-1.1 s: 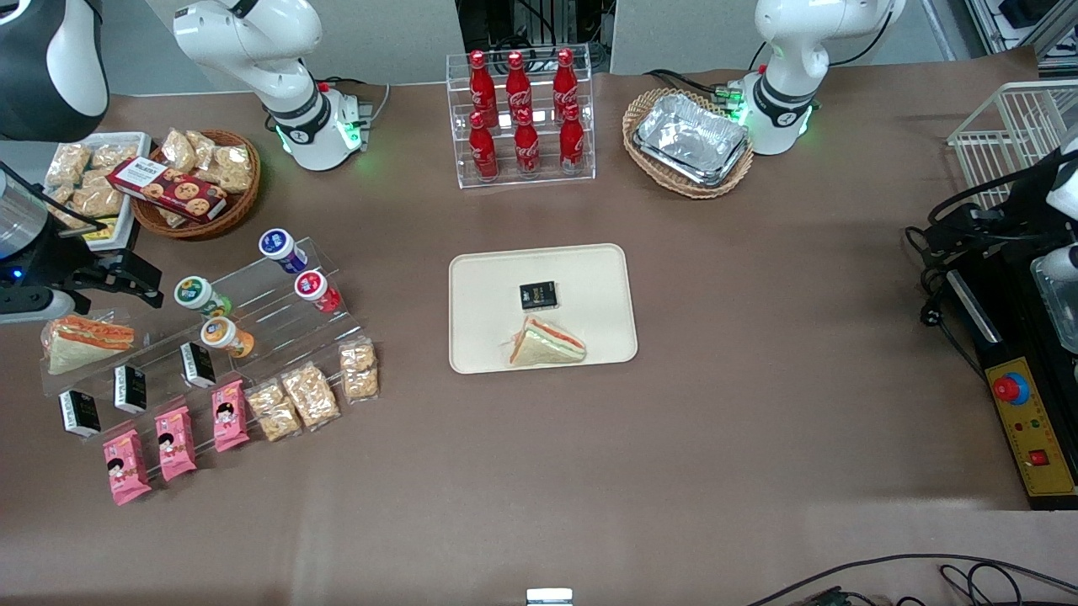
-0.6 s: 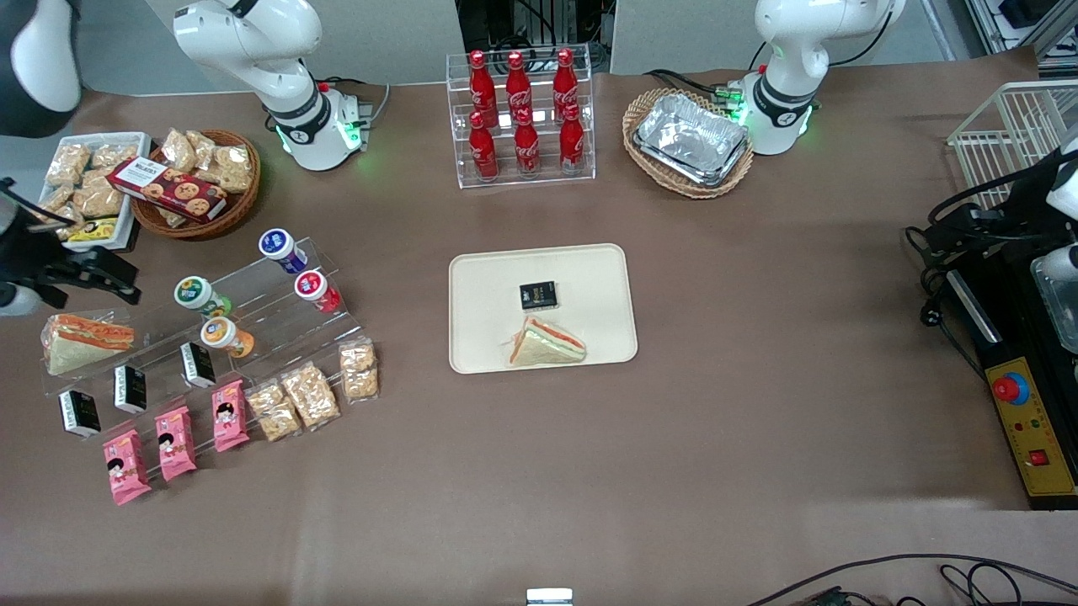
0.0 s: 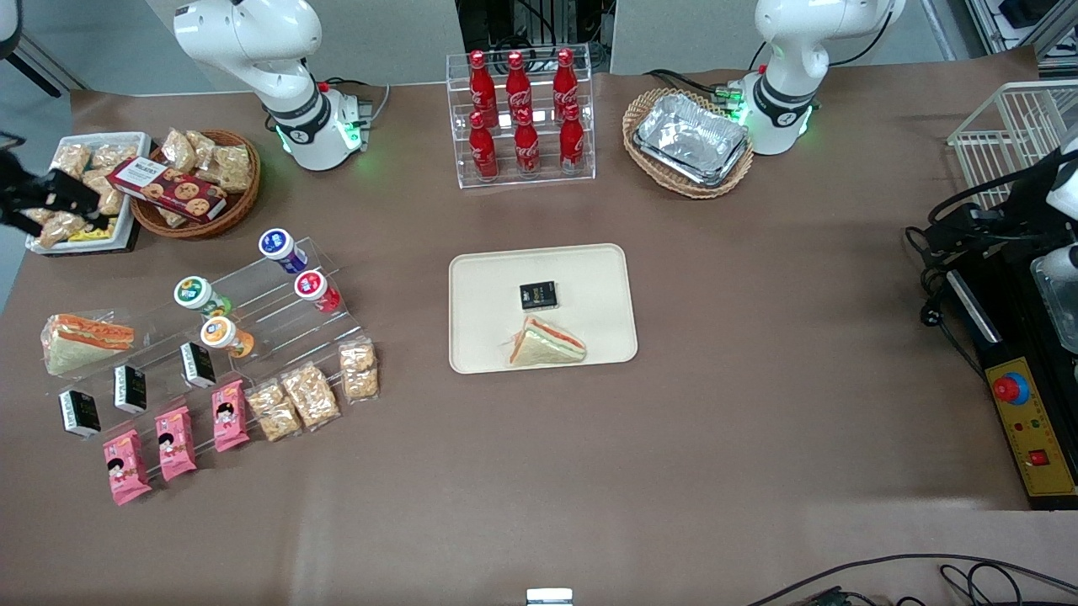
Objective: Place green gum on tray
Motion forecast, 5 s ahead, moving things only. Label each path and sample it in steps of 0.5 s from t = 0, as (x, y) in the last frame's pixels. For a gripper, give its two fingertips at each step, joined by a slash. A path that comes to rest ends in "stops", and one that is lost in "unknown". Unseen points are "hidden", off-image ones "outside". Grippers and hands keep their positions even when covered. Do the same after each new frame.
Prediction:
green gum bottle: (202, 298) (202, 298) (202, 298) (202, 298) (202, 298) (202, 298) (203, 299) (197, 301) (170, 284) (205, 268) (317, 283)
gripper: (47, 233)/(107, 226) (98, 227)/(155, 218) (117, 246)/(172, 239) (143, 278)/(195, 272) (162, 285)/(212, 279) (173, 289)/(221, 282) (182, 291)/(221, 286) (188, 293)/(217, 289) (137, 276)/(170, 271) (213, 233)/(249, 230) (380, 262)/(412, 263)

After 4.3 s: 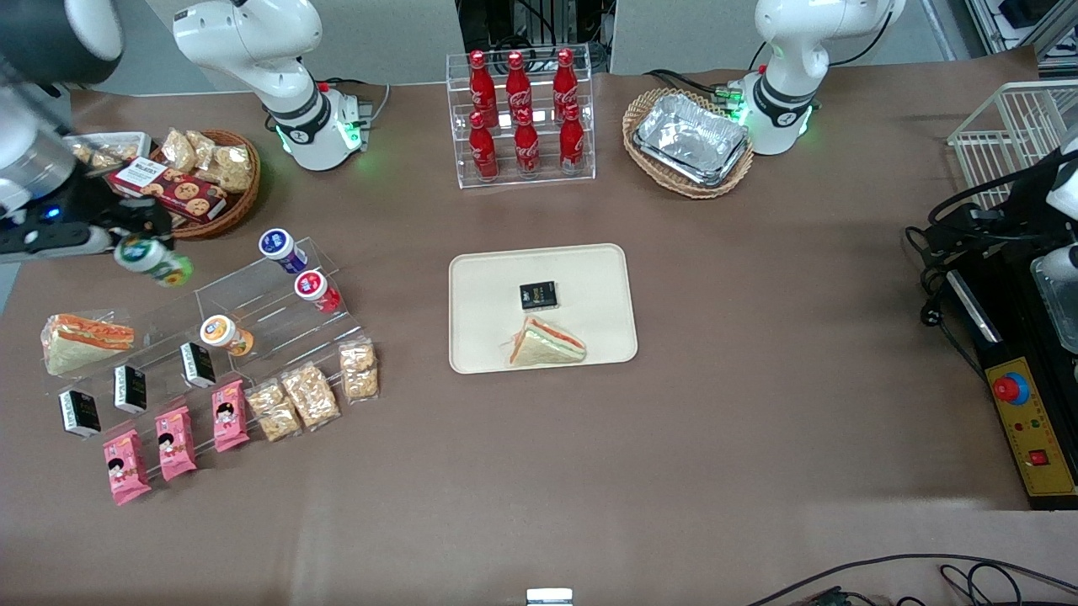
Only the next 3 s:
green gum bottle: (152, 261) (264, 276) (376, 291) (471, 302) (475, 297) stops
gripper: (137, 249)/(174, 244) (308, 235)/(342, 235) (427, 288)/(456, 288) (458, 293)/(485, 293) (462, 287)/(494, 288) (455, 289)/(498, 291) (336, 279)/(388, 281)

